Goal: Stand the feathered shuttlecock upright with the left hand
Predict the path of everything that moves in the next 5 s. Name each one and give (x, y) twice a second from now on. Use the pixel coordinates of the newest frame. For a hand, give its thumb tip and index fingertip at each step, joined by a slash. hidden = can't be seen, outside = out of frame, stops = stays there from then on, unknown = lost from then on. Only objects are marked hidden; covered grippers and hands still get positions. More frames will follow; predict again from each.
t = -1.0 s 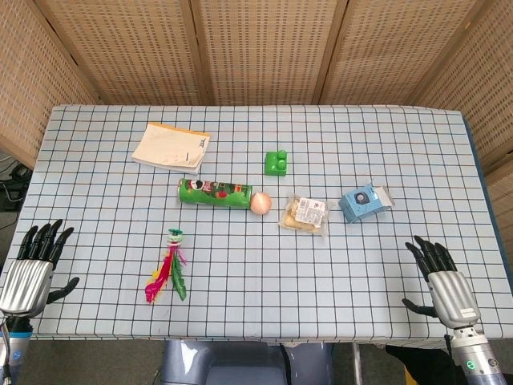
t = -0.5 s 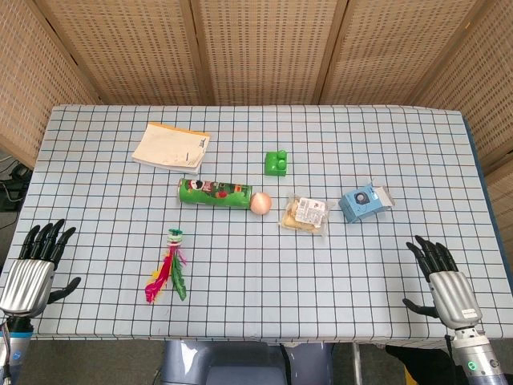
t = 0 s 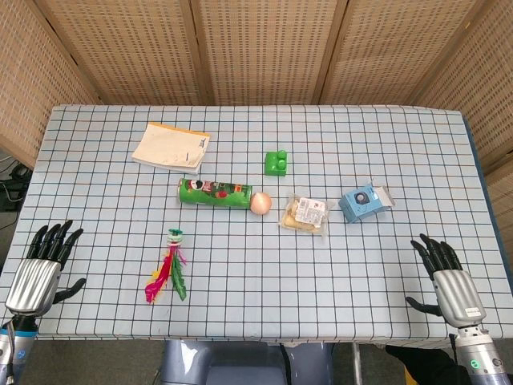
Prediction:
colorful feathered shuttlecock: (168, 267) (168, 267) (168, 267) (168, 267) (168, 267) (168, 267) (169, 267) (170, 267) (171, 266) (172, 261) (173, 252)
left robot hand: (84, 280)/(82, 230) (109, 274)/(122, 246) (131, 280)/(152, 262) (136, 286)/(153, 277) (139, 289)/(153, 283) (147, 289)/(159, 284) (155, 290)/(170, 288) (160, 290)/(170, 289) (164, 288)/(171, 287) (166, 281)/(173, 280) (167, 268)/(174, 266)
right robot hand: (406, 298)/(412, 241) (410, 296)/(415, 239) (416, 291)/(423, 236) stops

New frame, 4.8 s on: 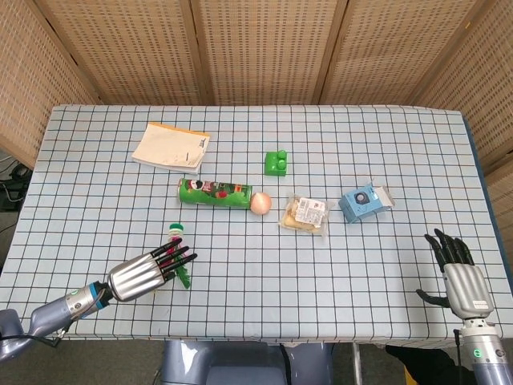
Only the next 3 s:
colorful feathered shuttlecock: (173, 257) (172, 244) (172, 227) (175, 223) stops
left robot hand: (167, 276)/(174, 275) (167, 255)/(174, 253) (166, 230)/(172, 227) (165, 213)/(172, 209) stops

